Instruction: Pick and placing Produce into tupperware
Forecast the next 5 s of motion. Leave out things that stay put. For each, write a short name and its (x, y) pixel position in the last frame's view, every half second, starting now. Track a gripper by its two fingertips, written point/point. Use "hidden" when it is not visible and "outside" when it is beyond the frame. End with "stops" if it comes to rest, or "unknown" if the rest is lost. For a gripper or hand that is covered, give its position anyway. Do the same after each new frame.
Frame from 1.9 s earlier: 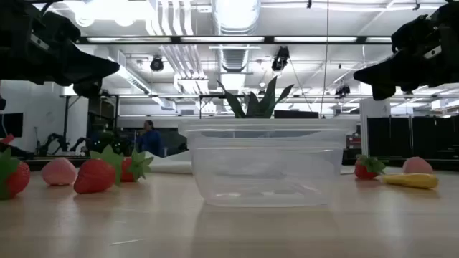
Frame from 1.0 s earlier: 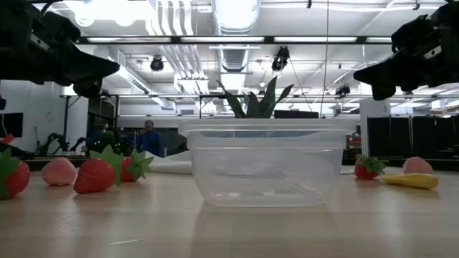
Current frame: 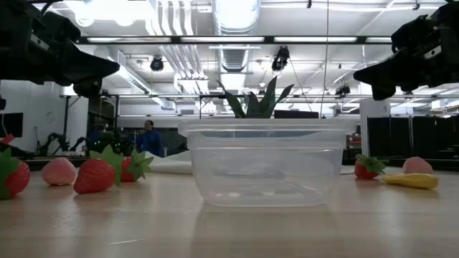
robot's left gripper: (115, 73)/(115, 73) (115, 73)/(115, 73) (115, 73)/(115, 73) (115, 72)/(115, 72) (116, 68)/(116, 68) (117, 61)/(117, 61) stops
robot's right gripper: (354, 77)/(354, 77) (354, 77)/(354, 77) (354, 77)/(354, 77) (354, 77)/(354, 77) (354, 77)/(354, 77) (354, 75)/(354, 75) (353, 72)/(353, 72) (369, 30)/(363, 35) (397, 50)/(387, 60) (406, 102)/(402, 102) (386, 122)/(385, 119)

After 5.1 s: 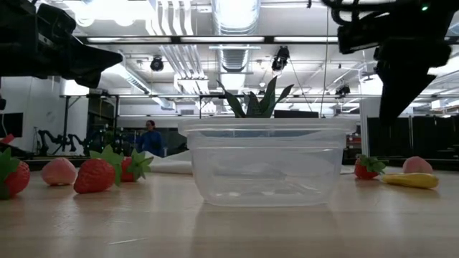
red toy strawberry: (369, 168) (369, 168) (369, 168) (369, 168) (369, 168) (369, 168) (369, 167) (364, 156) (333, 124) (295, 87) (272, 85)
robot's right gripper: (379, 125)/(380, 122) (376, 137)/(380, 134) (374, 152)/(379, 149) (376, 156)/(381, 153) (379, 166)/(384, 163) (379, 167)/(383, 164) (385, 167)/(385, 167) (381, 158)/(381, 158) (349, 120)/(349, 120) (311, 82)/(311, 82) (287, 54)/(287, 54)

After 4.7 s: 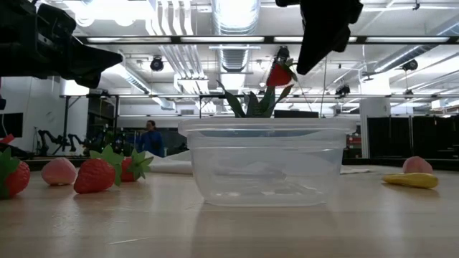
red toy strawberry: (281, 74) (266, 92) (251, 110) (242, 128) (233, 146) (239, 166) (240, 170) stops
robot's right gripper: (302, 71)/(302, 71) (282, 62)/(282, 62) (275, 109)/(275, 110) (259, 130)/(259, 131) (259, 149)/(259, 149) (252, 142)/(253, 144) (277, 94)/(277, 97) (355, 74)/(355, 75) (394, 105)/(396, 108) (409, 140)/(410, 140) (418, 162)/(418, 159)

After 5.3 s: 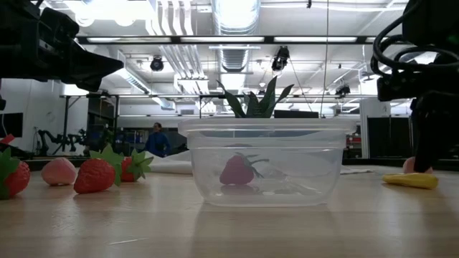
pink toy peach: (417, 168) (417, 168) (383, 137) (339, 99) (296, 61) (246, 107) (237, 120) (238, 138) (235, 138) (228, 165) (229, 170)
robot's right gripper: (417, 170)/(416, 166) (418, 175)/(417, 171) (420, 172)/(419, 170) (358, 98)/(357, 102) (295, 66)/(295, 71) (247, 110)/(248, 113) (237, 126)/(238, 128) (238, 144)/(239, 145) (235, 142)/(237, 144) (232, 135)/(234, 138) (290, 101)/(287, 106)

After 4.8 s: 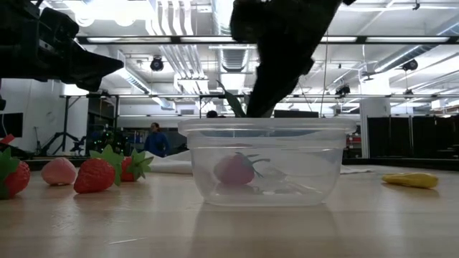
robot's right gripper: (254, 111)/(254, 116) (323, 68)/(320, 75) (350, 72)/(349, 78) (384, 101)/(387, 107) (396, 117)/(402, 120) (410, 132)/(417, 134) (391, 140)/(401, 146) (391, 160)/(400, 165) (390, 163)/(399, 167) (401, 180)/(409, 182) (404, 182)/(410, 183)

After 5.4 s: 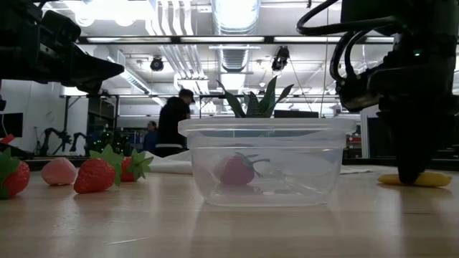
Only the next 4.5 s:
yellow toy corn: (415, 179) (421, 179) (413, 163) (366, 128) (311, 90) (276, 79) (261, 100) (254, 123) (257, 140) (258, 144)
robot's right gripper: (409, 183)/(411, 183) (415, 183)/(415, 183) (405, 166)/(405, 167) (359, 132)/(359, 132) (304, 83)/(304, 84) (265, 70)/(265, 71) (250, 98)/(250, 99) (249, 122)/(249, 122) (253, 141)/(253, 142) (255, 143)/(255, 144)

